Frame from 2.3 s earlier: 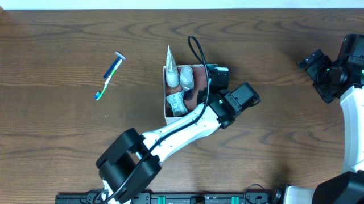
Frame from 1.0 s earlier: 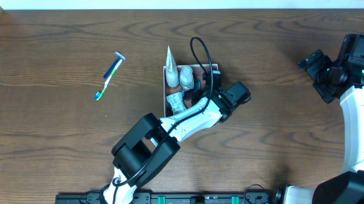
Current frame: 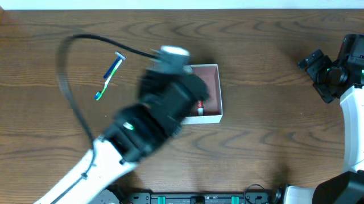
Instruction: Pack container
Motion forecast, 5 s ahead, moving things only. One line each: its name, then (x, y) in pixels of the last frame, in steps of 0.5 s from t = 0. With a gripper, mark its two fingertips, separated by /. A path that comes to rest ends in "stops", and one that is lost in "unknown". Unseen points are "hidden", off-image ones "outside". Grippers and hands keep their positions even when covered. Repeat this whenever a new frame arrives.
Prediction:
green and white toothbrush: (109, 80) (109, 80) (109, 80) (109, 80) (109, 80) (110, 80) (113, 81) (115, 83) (137, 60) (185, 46) (223, 69)
left gripper: (143, 79)/(165, 85) (118, 77)/(136, 81) (99, 75)/(114, 77) (103, 76)/(119, 79) (105, 76)/(120, 80) (106, 77)/(119, 80) (109, 78)/(119, 80) (113, 78)/(118, 79) (134, 65)/(139, 66) (179, 62)/(185, 63) (218, 81)/(223, 82)

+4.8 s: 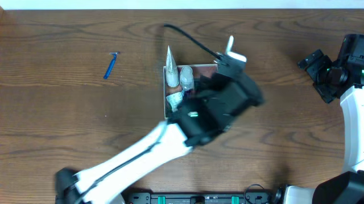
green and white toothbrush: (225, 65) (220, 76) (215, 79) (210, 81) (206, 83) (207, 84) (208, 86) (207, 91) (207, 95) stops
left gripper: (219, 78)/(224, 79) (216, 86)/(221, 87) (211, 87)/(216, 88) (207, 88)/(212, 89) (204, 89)/(208, 90) (204, 89)/(209, 90) (205, 90)/(209, 91) (204, 91)/(211, 92) (181, 77)/(195, 80) (132, 51)/(151, 56) (103, 57)/(117, 59)

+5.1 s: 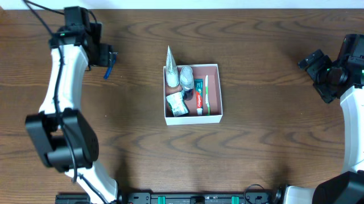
blue disposable razor: (111, 65) (111, 65) (111, 65) (111, 65) (113, 66) (130, 66) (164, 64) (197, 63) (216, 65) (211, 70) hidden
left gripper: (97, 58)/(110, 60) (106, 66)/(120, 68) (105, 64)/(120, 66) (106, 65)/(121, 67) (110, 68)/(121, 69) (127, 69)/(132, 70) (161, 70)/(166, 70) (195, 71)/(200, 71) (213, 73)/(219, 73) (210, 79)/(214, 79) (210, 89)/(215, 89)

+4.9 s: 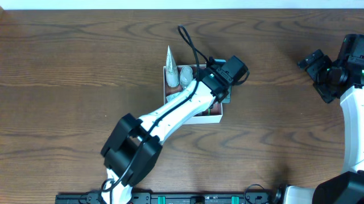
left gripper: (210, 88)/(215, 88) (210, 92)/(215, 92) (210, 94)/(215, 94) (210, 95)/(216, 95) (208, 88)/(218, 89) (206, 72)/(218, 73) (138, 93)/(169, 90) (88, 118)/(135, 115) (156, 126)/(192, 138) (160, 126)/(193, 141) (146, 118)/(178, 130)

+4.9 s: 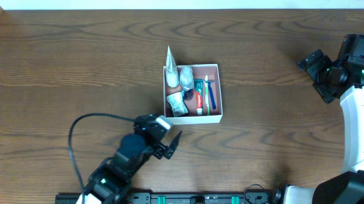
left gripper: (149, 119)/(182, 131) (132, 115)/(164, 125) (115, 112)/(146, 120) (111, 111)/(143, 118) stops
right gripper: (327, 101)/(300, 65) (327, 101)/(300, 65) (327, 101)/(300, 65) (327, 101)/(300, 65) (327, 101)/(300, 65) (317, 102)/(300, 72) (293, 104)/(301, 90) (268, 107)/(302, 108) (266, 112)/(300, 112) stops

